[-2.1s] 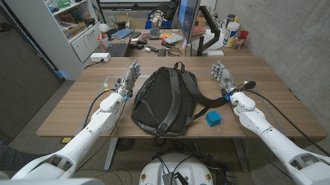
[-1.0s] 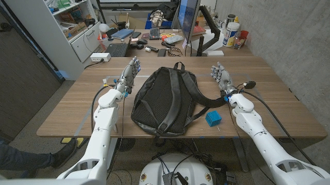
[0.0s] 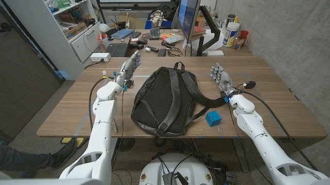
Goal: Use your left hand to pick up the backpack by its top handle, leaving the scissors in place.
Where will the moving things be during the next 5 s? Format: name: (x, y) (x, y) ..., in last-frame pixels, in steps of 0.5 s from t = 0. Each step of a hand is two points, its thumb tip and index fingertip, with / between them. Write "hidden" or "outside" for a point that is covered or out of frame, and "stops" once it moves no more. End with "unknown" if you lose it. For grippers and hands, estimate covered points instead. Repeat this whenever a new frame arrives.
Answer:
left robot hand: (138, 51)/(139, 55) (142, 49)/(143, 53) (145, 46)/(145, 51) (148, 44)/(147, 48) (152, 43)/(151, 47) (155, 42)/(153, 44) (158, 42)/(154, 40) (160, 42)/(156, 39) (163, 42)/(160, 38) (167, 44)/(163, 39) (170, 46)/(167, 39)

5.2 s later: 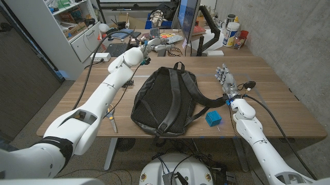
left robot hand: (171, 47)/(168, 40) (174, 48)/(170, 40) (176, 50)/(172, 40) (179, 53)/(175, 44) (181, 57)/(179, 48) (182, 61)/(181, 52) (183, 64)/(181, 55) (183, 67)/(181, 57) (183, 69)/(181, 60) (183, 72)/(180, 62) (182, 73)/(181, 64)

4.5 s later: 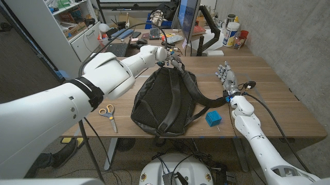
left robot hand: (183, 72)/(180, 62) (182, 73)/(181, 64) (182, 74)/(181, 66) (182, 76)/(181, 67) (180, 78)/(180, 70) (177, 78)/(179, 70) (174, 76)/(178, 70) (174, 76)/(177, 70) (174, 74)/(178, 68) (175, 72)/(178, 66) (175, 70)/(179, 63)

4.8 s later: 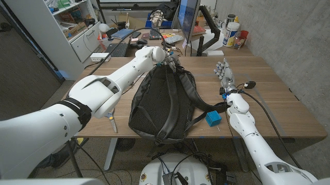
black backpack: (164, 104) (165, 101) (166, 99) (166, 96) (167, 91) (168, 88) (169, 83) (170, 78) (171, 73) (173, 66) (174, 59)
left robot hand: (175, 71)/(178, 65) (176, 67)/(179, 60) (176, 62)/(180, 55) (177, 58)/(180, 51) (177, 53)/(181, 46) (178, 49)/(182, 41) (178, 44)/(183, 35) (179, 39)/(183, 29) (179, 33)/(183, 24) (180, 26)/(184, 16) (181, 19)/(185, 9)

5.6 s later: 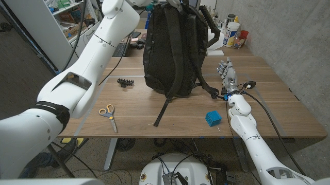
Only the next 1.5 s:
black backpack: (176, 50) (175, 44) (175, 41) (174, 39)
left robot hand: (181, 11)/(185, 2) (180, 4)/(184, 0) outside outside

